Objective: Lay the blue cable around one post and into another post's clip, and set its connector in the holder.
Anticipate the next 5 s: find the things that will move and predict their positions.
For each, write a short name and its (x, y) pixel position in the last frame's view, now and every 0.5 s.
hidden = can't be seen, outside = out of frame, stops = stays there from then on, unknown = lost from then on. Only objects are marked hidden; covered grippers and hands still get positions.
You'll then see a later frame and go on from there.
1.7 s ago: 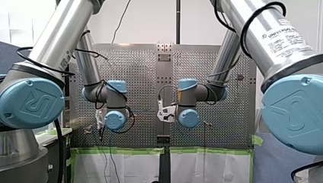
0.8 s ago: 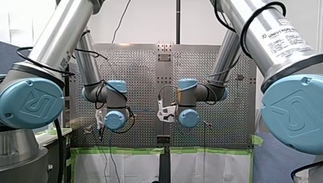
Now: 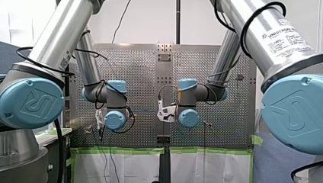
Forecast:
thin blue cable: (112, 157) (112, 157) (110, 157) (108, 158) (110, 158) (112, 156) (116, 149) (116, 140) (109, 133) (101, 125) (92, 118)
robot's left gripper: (127, 111) (127, 111) (127, 111) (127, 111) (127, 111) (127, 110) (127, 99) (125, 84) (119, 74) (110, 67) (101, 60)
robot's right gripper: (175, 109) (175, 109) (172, 119) (172, 120) (172, 120) (173, 112) (176, 99) (170, 78) (166, 68) (161, 62) (158, 58)

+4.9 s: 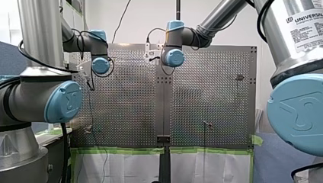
thin blue cable: (93, 119) (88, 113) (83, 108) (79, 104) (78, 104) (76, 106) (77, 108) (78, 109) (78, 109) stops
robot's left gripper: (102, 61) (98, 55) (92, 48) (85, 45) (88, 47) (87, 49) (87, 55) (89, 60) (90, 62) (92, 63) (95, 63)
robot's right gripper: (159, 58) (156, 53) (154, 53) (153, 50) (154, 50) (156, 51) (158, 55) (162, 60) (167, 67) (167, 70) (167, 71)

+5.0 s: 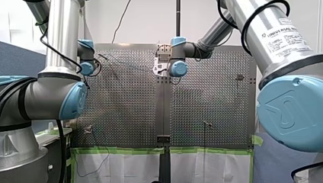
thin blue cable: (80, 110) (83, 111) (84, 111) (86, 109) (97, 100) (112, 89) (123, 83) (129, 84) (134, 85) (138, 86) (143, 88)
robot's left gripper: (95, 63) (95, 67) (98, 75) (99, 81) stops
robot's right gripper: (167, 71) (168, 75) (173, 82) (181, 90) (191, 97) (202, 114) (212, 134) (223, 133) (234, 131) (248, 138) (258, 147)

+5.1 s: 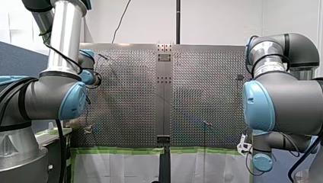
thin blue cable: (144, 88) (142, 93) (140, 98) (140, 103) stops
robot's left gripper: (98, 81) (98, 81) (98, 81) (97, 81) (97, 81) (96, 83) (94, 78) (89, 80) (84, 61) (89, 38) (94, 22)
robot's right gripper: (259, 149) (251, 154) (243, 139) (238, 132) (239, 133) (237, 133) (236, 133) (234, 134) stops

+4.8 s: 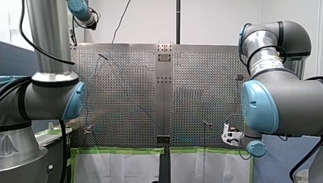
robot's left gripper: (93, 25) (93, 32) (96, 41) (98, 45) (98, 44) (95, 44) (91, 45) (91, 45) (96, 42) (104, 39) (113, 46)

